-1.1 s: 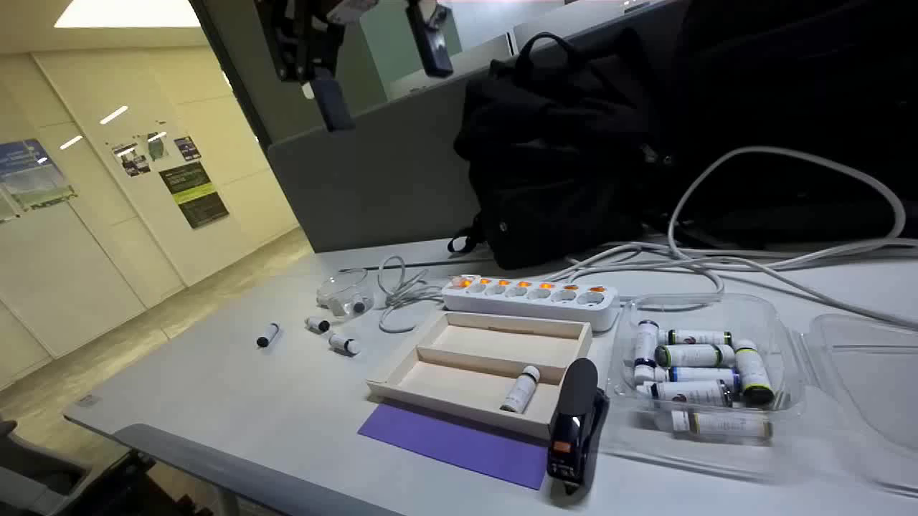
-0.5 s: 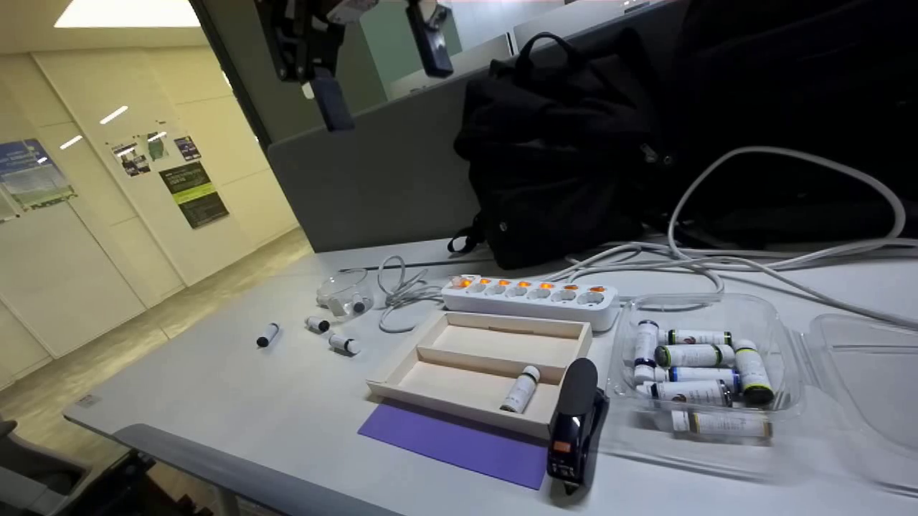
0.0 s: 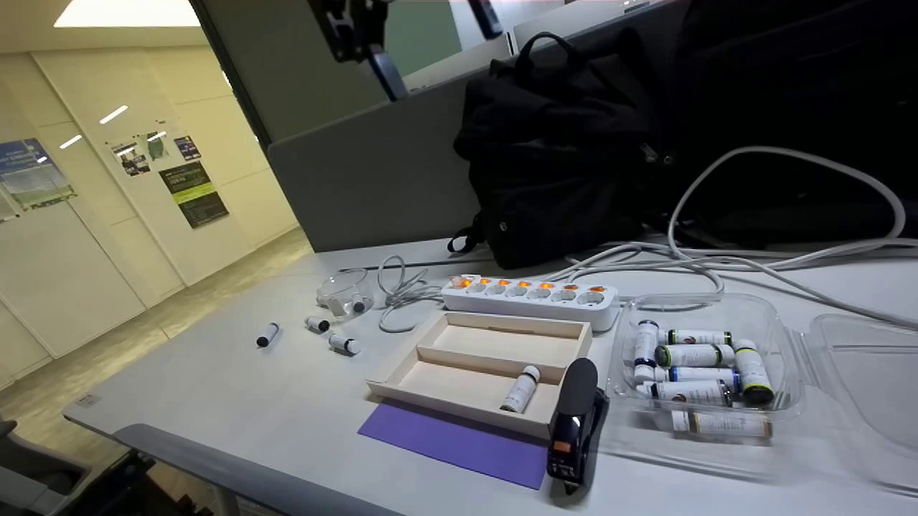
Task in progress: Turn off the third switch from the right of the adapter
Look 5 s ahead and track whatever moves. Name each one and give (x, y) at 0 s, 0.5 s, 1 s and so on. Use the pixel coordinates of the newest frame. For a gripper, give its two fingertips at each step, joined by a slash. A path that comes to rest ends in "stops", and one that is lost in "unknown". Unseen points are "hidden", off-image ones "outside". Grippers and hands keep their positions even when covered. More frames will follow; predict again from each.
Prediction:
black robot gripper: (400, 99)/(493, 36) (498, 81)/(574, 22) (511, 112)/(584, 64) (518, 147)/(590, 110) (531, 192)/(565, 179) (541, 225)/(553, 222) (539, 241)/(547, 240) (537, 256)/(544, 256) (538, 271)/(544, 271) (540, 277)/(545, 277) (544, 282)/(549, 282)

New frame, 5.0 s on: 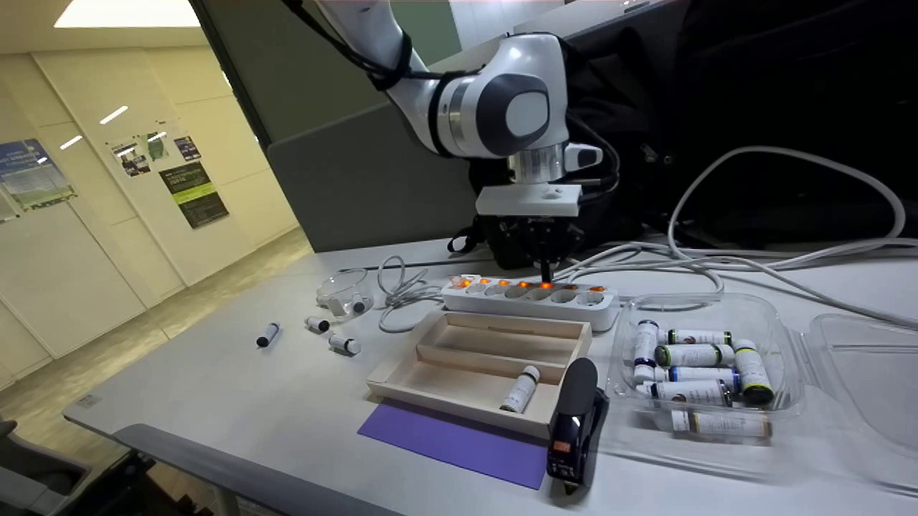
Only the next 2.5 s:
black robot gripper: (544, 282)/(549, 282) (542, 284)/(549, 284) (539, 271)/(547, 270) (536, 256)/(544, 255) (532, 242)/(541, 239) (506, 183)/(549, 175)

